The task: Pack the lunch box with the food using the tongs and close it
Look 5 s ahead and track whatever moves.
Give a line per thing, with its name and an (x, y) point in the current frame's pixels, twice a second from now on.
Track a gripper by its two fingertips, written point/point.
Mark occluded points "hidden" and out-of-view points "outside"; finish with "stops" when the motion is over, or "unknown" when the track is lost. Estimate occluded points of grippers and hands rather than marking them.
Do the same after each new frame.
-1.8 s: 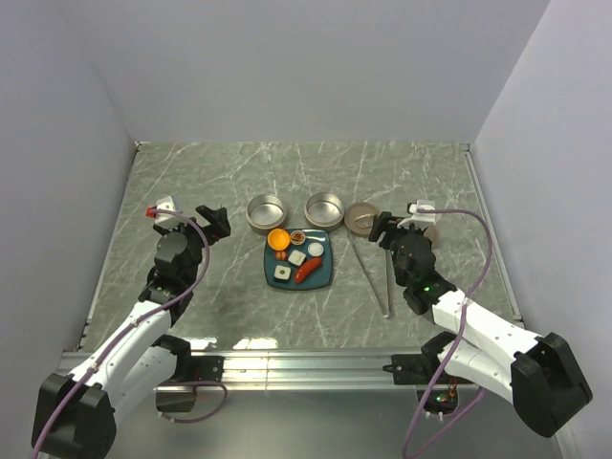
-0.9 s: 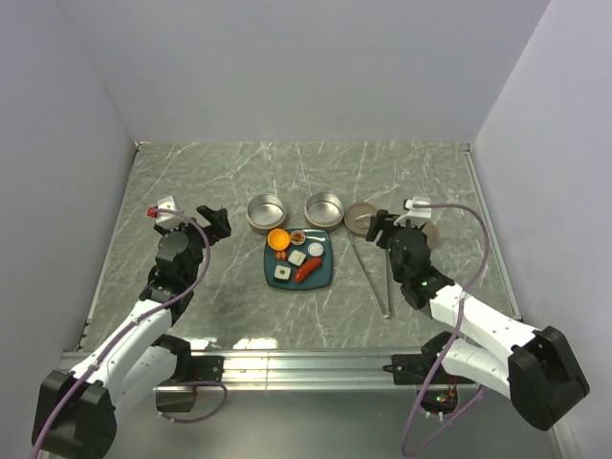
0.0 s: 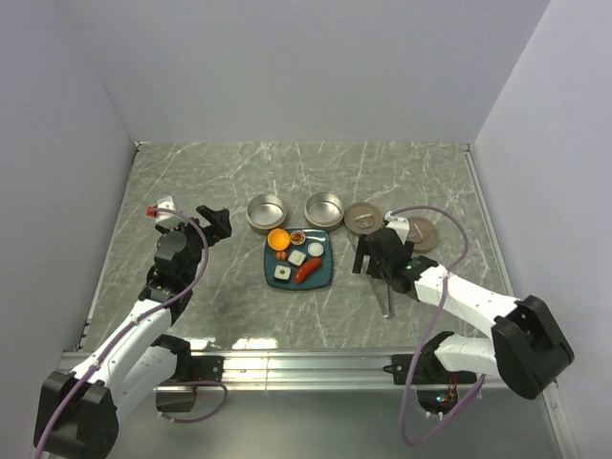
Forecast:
metal tongs: (377, 272) (374, 272) (368, 273) (362, 272) (354, 271) (345, 276) (340, 277) (335, 275) (332, 268) (333, 250) (335, 233)
small round white food piece: (316, 250) (316, 250) (316, 250) (316, 250) (316, 250) (316, 250) (316, 250) (316, 248) (317, 239) (321, 219) (324, 201)
robot's right gripper: (359, 263)/(389, 267) (355, 269)/(384, 273) (358, 273)/(376, 274) (355, 265)/(373, 266) (343, 272)/(360, 270) (332, 281)/(349, 277) (329, 282)/(346, 278) (326, 279)/(340, 275) (328, 272)/(340, 270) (323, 251)/(335, 249) (330, 232)/(342, 231)

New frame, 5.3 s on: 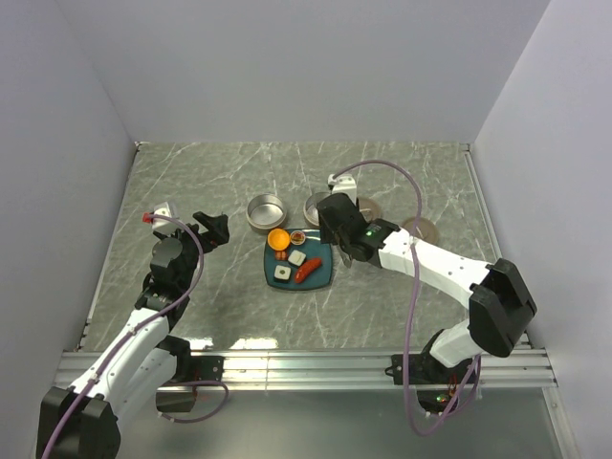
metal tongs: (336, 232) (333, 242) (329, 253) (325, 263) (323, 262) (325, 252) (329, 242) (336, 236) (336, 243) (321, 255) (312, 260)
small roll with red-brown topping: (297, 237) (297, 237) (297, 237) (297, 237) (301, 231) (306, 220) (311, 210) (319, 210) stops
robot's right gripper: (326, 228)/(344, 226) (326, 235)/(343, 232) (315, 263)/(331, 258) (312, 270)/(328, 265) (311, 270)/(323, 266) (314, 260)/(326, 257) (326, 240)/(337, 238) (330, 233)/(352, 230) (330, 234)/(352, 231) (308, 261)/(327, 254) (303, 264)/(315, 260)

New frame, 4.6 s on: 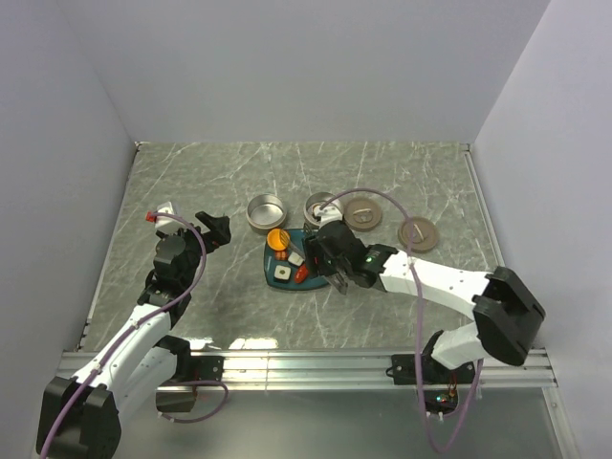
metal tongs: (317, 258) (311, 261) (312, 256) (302, 238) (293, 228) (288, 227) (290, 223) (302, 234) (328, 274) (337, 298) (331, 307)
orange half: (278, 239) (277, 237) (280, 232) (270, 214) (262, 208) (259, 212) stops
robot's right gripper: (307, 264)/(325, 258) (302, 264)/(313, 260) (308, 258)/(313, 256) (302, 240)/(307, 238) (289, 228)/(293, 227) (282, 232)/(288, 230) (278, 233)/(292, 228) (293, 224)/(308, 218) (320, 279)/(336, 274) (326, 300)/(343, 296) (320, 310)/(336, 306)

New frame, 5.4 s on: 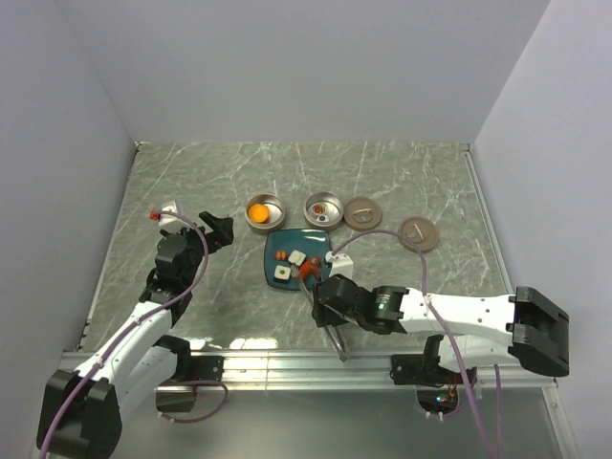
metal tongs: (322, 310) (319, 320) (318, 320) (321, 314) (324, 305) (325, 284) (316, 260) (298, 237) (284, 219) (281, 215) (279, 218)
red sausage: (307, 270) (307, 270) (306, 270) (308, 269) (311, 265) (313, 247) (305, 225) (296, 216) hidden (270, 206) hidden
robot's right gripper: (313, 314)/(330, 310) (310, 327)/(328, 323) (307, 326)/(326, 322) (310, 318)/(328, 314) (324, 315)/(334, 313) (321, 294)/(331, 293) (312, 269)/(322, 266) (296, 238)/(305, 235) (279, 222)/(288, 218) (274, 218)/(283, 214) (270, 224)/(285, 218)

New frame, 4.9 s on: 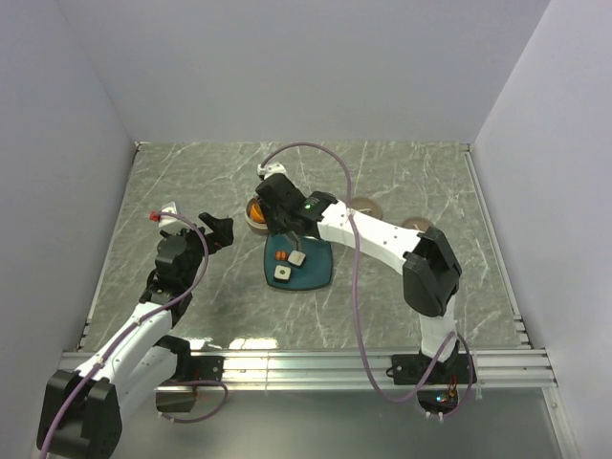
metal tongs: (279, 219) (276, 215) (293, 240) (315, 277) (315, 282) (315, 286) (317, 283) (329, 250) (334, 231) stops
square sushi with pale centre: (296, 258) (296, 258) (296, 258) (296, 258) (296, 258) (297, 257) (300, 253) (316, 219) (324, 202) hidden hidden
robot's right gripper: (272, 225)/(285, 219) (267, 220)/(283, 213) (288, 243)/(305, 236) (306, 278)/(324, 272) (305, 284)/(324, 278) (306, 289)/(323, 283) (313, 284)/(324, 281) (330, 247)/(341, 245) (332, 228)/(343, 227) (330, 233)/(341, 231) (328, 228)/(344, 225)

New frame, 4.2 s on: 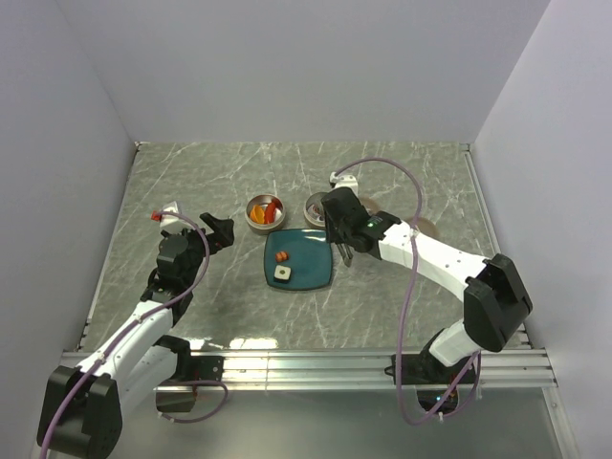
metal tongs: (335, 230) (335, 228) (335, 225) (333, 229) (320, 263) (312, 285) (308, 293) (308, 301) (308, 306) (309, 297) (299, 265)
square sushi with green centre: (282, 273) (282, 273) (282, 273) (282, 273) (282, 273) (282, 273) (282, 273) (282, 273) (283, 273) (286, 264) (277, 233)
robot's right gripper: (331, 231)/(342, 229) (328, 229)/(343, 227) (328, 225)/(344, 222) (329, 220)/(345, 218) (309, 259)/(325, 254) (304, 292)/(319, 286) (297, 296)/(312, 290) (299, 308)/(314, 301) (299, 311)/(314, 304) (304, 302)/(314, 298) (299, 256)/(309, 252)

